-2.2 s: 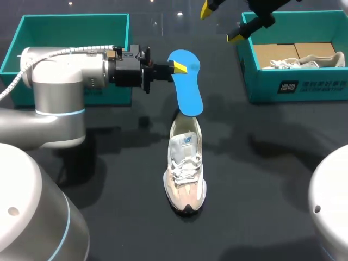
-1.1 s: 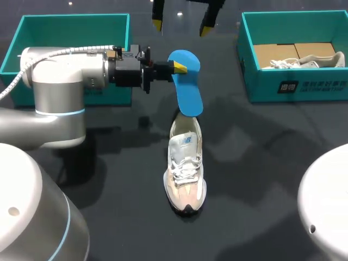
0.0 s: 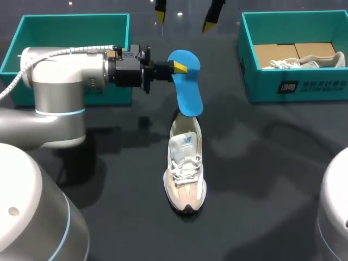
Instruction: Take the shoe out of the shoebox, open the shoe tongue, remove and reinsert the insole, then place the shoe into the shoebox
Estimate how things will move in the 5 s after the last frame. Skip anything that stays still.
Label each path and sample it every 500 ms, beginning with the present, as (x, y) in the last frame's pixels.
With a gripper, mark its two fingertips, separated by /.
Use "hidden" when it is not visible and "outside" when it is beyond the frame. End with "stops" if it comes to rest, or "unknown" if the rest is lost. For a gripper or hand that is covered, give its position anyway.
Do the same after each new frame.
black and blue insole: (186, 82) (186, 82) (186, 82) (186, 81) (181, 73) (177, 65) (172, 57) (169, 48) (165, 39) (162, 33) (161, 36)
robot's left gripper: (186, 72)/(187, 70) (186, 72)/(187, 70) (186, 72)/(187, 70) (186, 72)/(187, 70) (186, 72)/(187, 70) (181, 63)/(181, 61) (173, 50)/(173, 50) (172, 46)/(172, 46) (167, 38)/(166, 39) (165, 39)/(164, 40) (166, 46)/(165, 48)
robot's right gripper: (162, 23)/(199, 31) (181, 24)/(214, 38) (196, 31)/(222, 52) (208, 35)/(224, 61) (214, 38)/(220, 67) (215, 43)/(218, 72) (214, 45)/(215, 73) stops

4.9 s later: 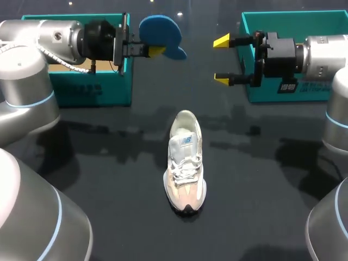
black and blue insole: (162, 36) (160, 37) (160, 41) (161, 48) (164, 53) (170, 58) (176, 59) (179, 58) (180, 57) (180, 57) (183, 59)
robot's left gripper: (165, 44)/(165, 46) (162, 41)/(162, 43) (163, 42)/(163, 44) (163, 47)/(163, 49) (165, 53)/(165, 54) (170, 59)/(170, 61) (177, 59)/(177, 60) (180, 58)/(180, 59) (182, 57)/(181, 58) (181, 57)/(181, 58) (176, 53)/(176, 62)
robot's right gripper: (213, 46)/(214, 74) (213, 46)/(214, 74) (213, 46)/(214, 74) (213, 46)/(214, 74) (208, 49)/(209, 76) (194, 55)/(195, 80) (185, 61)/(186, 74) (178, 64)/(179, 73) (176, 65)/(177, 71) (176, 66)/(177, 69) (178, 68)/(178, 70)

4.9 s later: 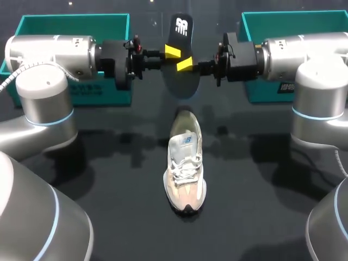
black and blue insole: (181, 58) (188, 61) (192, 62) (194, 64) (197, 66) (197, 70) (197, 73) (191, 76) (187, 78) (183, 80) (183, 80)
robot's left gripper: (180, 56)/(180, 60) (152, 52)/(149, 79) (145, 51)/(143, 82) (150, 70)/(144, 103) (148, 72)/(143, 105) (152, 92)/(145, 120) (153, 101)/(148, 127) (152, 112)/(149, 139) (154, 119)/(152, 144) (160, 121)/(158, 147) (163, 121)/(161, 145)
robot's right gripper: (177, 68)/(177, 69) (185, 71)/(185, 73) (188, 70)/(188, 71) (192, 76)/(192, 77) (194, 77)/(194, 77) (192, 83)/(193, 83) (192, 87)/(192, 88) (187, 91)/(187, 91) (183, 95)/(183, 95) (179, 97)/(179, 97) (179, 97)/(179, 97)

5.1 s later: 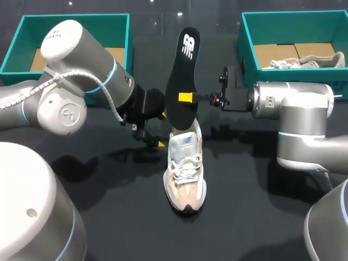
black and blue insole: (183, 80) (184, 84) (186, 87) (188, 89) (187, 91) (186, 94) (184, 96) (185, 104) (184, 108) (184, 112) (182, 116)
robot's right gripper: (179, 97)/(179, 97) (179, 99)/(179, 99) (180, 104)/(180, 104) (182, 104)/(182, 104) (185, 106)/(185, 106) (181, 109)/(181, 109) (180, 111)/(180, 111) (181, 119)/(181, 118) (180, 124)/(180, 123) (180, 126)/(180, 125) (180, 134)/(180, 134)

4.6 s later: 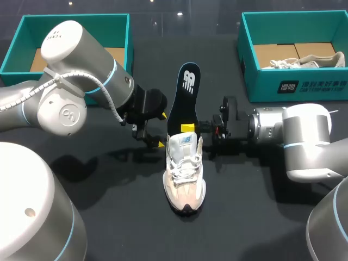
black and blue insole: (184, 113) (182, 116) (182, 119) (183, 119) (183, 119) (183, 118) (184, 118) (184, 123) (184, 128) (184, 132) (185, 135)
robot's right gripper: (181, 128)/(181, 127) (179, 135)/(179, 135) (179, 137)/(179, 136) (180, 137)/(180, 134) (178, 135)/(178, 131) (178, 128)/(179, 125) (178, 119)/(178, 119) (178, 132)/(178, 131) (176, 136)/(176, 134) (175, 130)/(176, 127) (180, 122)/(180, 121)

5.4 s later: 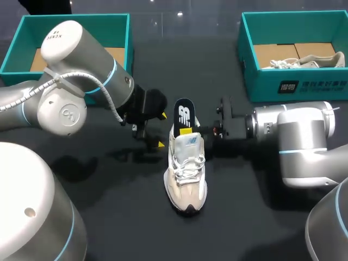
black and blue insole: (185, 142) (184, 144) (184, 144) (186, 151) (185, 154) (186, 154) (186, 156) (186, 160) (186, 159) (186, 161) (186, 163)
robot's right gripper: (180, 132)/(180, 132) (176, 134)/(177, 132) (176, 122)/(177, 120) (180, 129)/(180, 129) (177, 135)/(178, 133) (175, 128)/(177, 125) (179, 128)/(179, 127) (176, 135)/(177, 134) (173, 130)/(176, 126) (177, 129)/(178, 128) (175, 135)/(176, 134)

